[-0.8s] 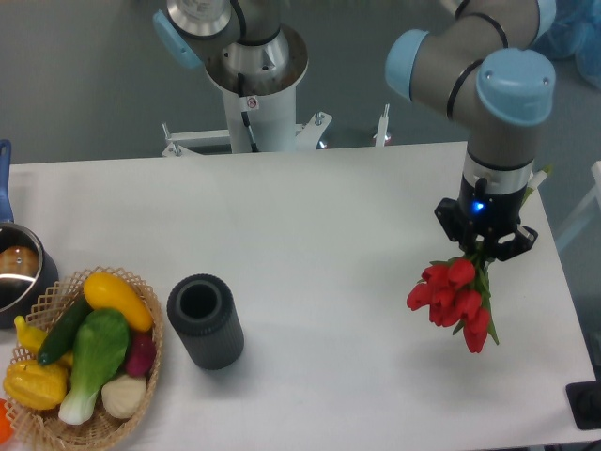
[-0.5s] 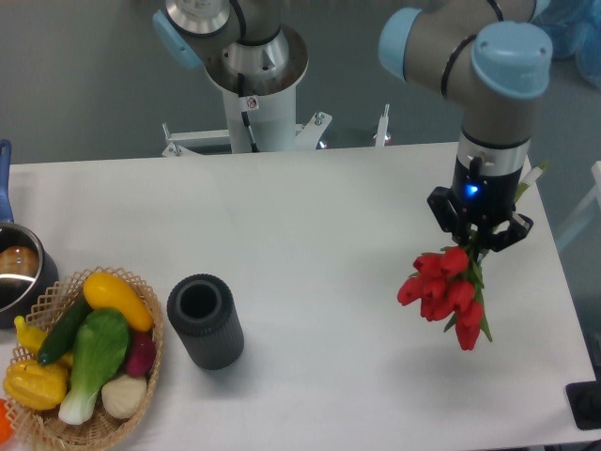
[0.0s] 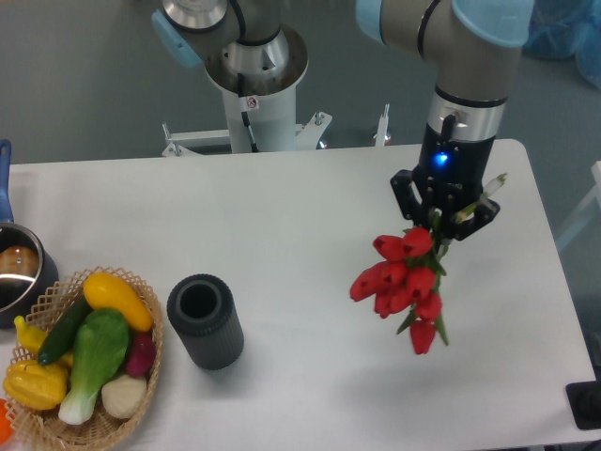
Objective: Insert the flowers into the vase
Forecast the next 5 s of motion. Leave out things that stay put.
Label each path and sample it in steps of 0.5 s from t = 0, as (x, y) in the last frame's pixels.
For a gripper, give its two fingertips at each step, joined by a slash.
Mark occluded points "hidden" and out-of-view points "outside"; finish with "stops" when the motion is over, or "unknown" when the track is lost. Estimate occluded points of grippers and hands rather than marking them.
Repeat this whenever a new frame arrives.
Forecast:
red tulip bouquet: (410, 276) (370, 290) (313, 282) (247, 258) (201, 249) (155, 240) (138, 250) (133, 265) (139, 287) (150, 302) (169, 300)
gripper: (431, 248)/(431, 248) (396, 274)/(396, 274) (335, 284)/(335, 284) (267, 254)/(267, 254) (229, 246)/(229, 246) (173, 244)/(173, 244) (168, 261)/(168, 261) (153, 265)/(153, 265) (160, 292)/(160, 292) (162, 300)/(162, 300) (189, 302)/(186, 298)

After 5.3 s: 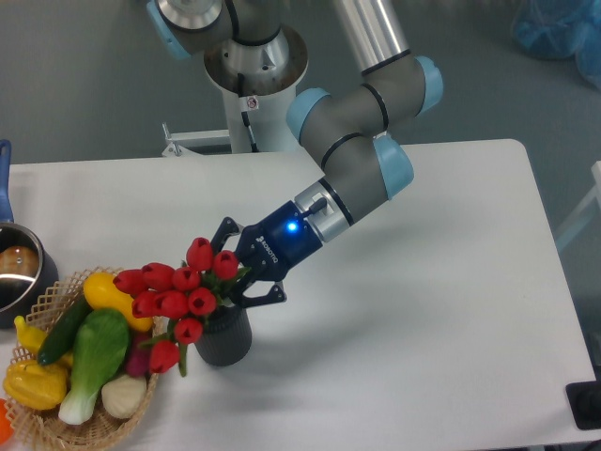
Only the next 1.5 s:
red tulip bouquet: (182, 299) (199, 295) stops
gripper: (205, 309)/(192, 290) (246, 320)/(209, 270) (326, 308)/(280, 267) (450, 293)/(397, 266)

